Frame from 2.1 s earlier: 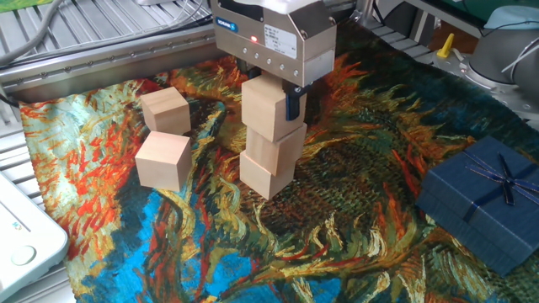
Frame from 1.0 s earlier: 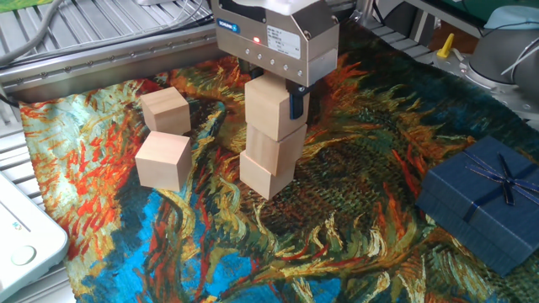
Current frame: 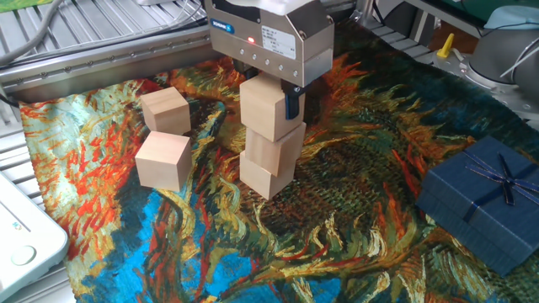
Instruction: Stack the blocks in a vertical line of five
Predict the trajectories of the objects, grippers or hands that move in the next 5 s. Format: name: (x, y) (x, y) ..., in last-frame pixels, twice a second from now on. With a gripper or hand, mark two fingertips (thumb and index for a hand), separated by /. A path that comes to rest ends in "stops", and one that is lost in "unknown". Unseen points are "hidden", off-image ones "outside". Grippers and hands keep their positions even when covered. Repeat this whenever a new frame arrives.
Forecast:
gripper: (307, 120)/(245, 91) (307, 120)/(249, 95) (304, 120)/(248, 94) (296, 118)/(246, 94) (298, 116)/(247, 90) (302, 114)/(250, 88) (308, 119)/(244, 86) (273, 99)/(269, 96) (298, 115)/(255, 90) (280, 107)/(267, 100) (283, 109)/(257, 93)

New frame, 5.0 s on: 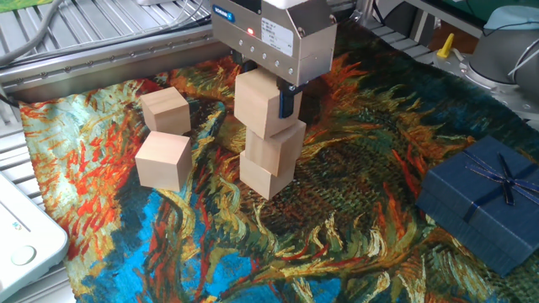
human hand: outside outside outside outside outside (205, 103)/(238, 72) (241, 106)/(256, 71) (255, 115)/(263, 74) (250, 120)/(263, 78) (255, 120)/(266, 80) (257, 129)/(268, 86)
gripper: (274, 104)/(264, 97) (297, 113)/(247, 88) (274, 99)/(270, 97) (298, 110)/(249, 88) (276, 99)/(269, 95) (302, 112)/(248, 89) (274, 98)/(270, 96) (283, 101)/(264, 92) (288, 105)/(261, 93) (276, 97)/(272, 95) (273, 92)/(269, 90)

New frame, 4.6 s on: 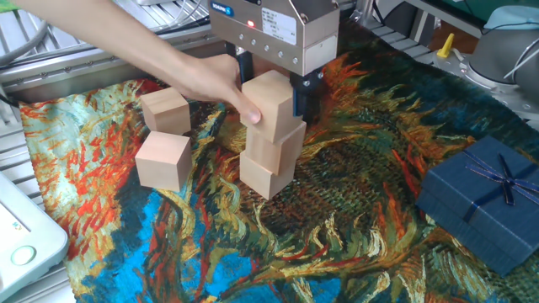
human hand: (257, 120)/(266, 81) (257, 131)/(269, 87) (250, 136)/(266, 88) (212, 112)/(237, 66) outside outside outside outside outside outside outside
gripper: (276, 97)/(272, 94) (272, 91)/(268, 89) (265, 83)/(261, 81) (285, 75)/(242, 59) (268, 66)/(254, 60) (274, 65)/(260, 58) (277, 61)/(273, 59) (299, 67)/(295, 65) (327, 75)/(323, 74) (343, 84)/(339, 82) (351, 97)/(346, 95)

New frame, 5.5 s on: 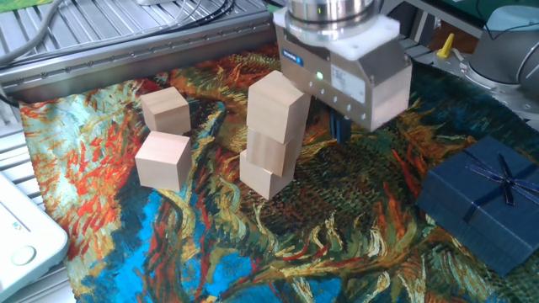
gripper: (346, 132)/(342, 130) (333, 129)/(330, 126) (328, 127)/(325, 124) (332, 126)/(329, 123) (354, 116)/(351, 113) (337, 73)/(333, 71) (266, 44)/(263, 42) (239, 32)/(236, 30) (227, 27)/(224, 26) (219, 23)/(216, 21) (210, 15)/(207, 13)

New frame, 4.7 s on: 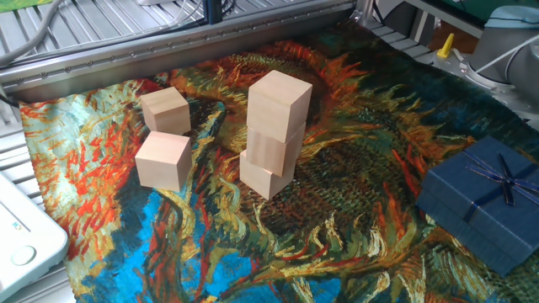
gripper: (215, 20)/(212, 18) (209, 14)/(206, 12) (204, 13)/(200, 11) (189, 17)/(186, 15) (170, 37)/(167, 35) (157, 71)/(152, 67) (160, 87)/(143, 76) (165, 108)/(118, 89) (171, 125)/(118, 110) (183, 137)/(127, 123) (195, 141)/(138, 131)

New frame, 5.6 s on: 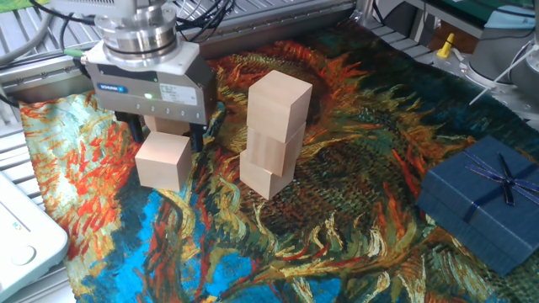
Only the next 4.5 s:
gripper: (196, 149)/(140, 140) (195, 156)/(139, 147) (193, 162)/(138, 152) (184, 165)/(143, 157) (184, 167)/(143, 158) (184, 168)/(143, 160) (184, 169)/(143, 159) (175, 167)/(148, 160) (175, 166)/(149, 159) (169, 162)/(155, 158)

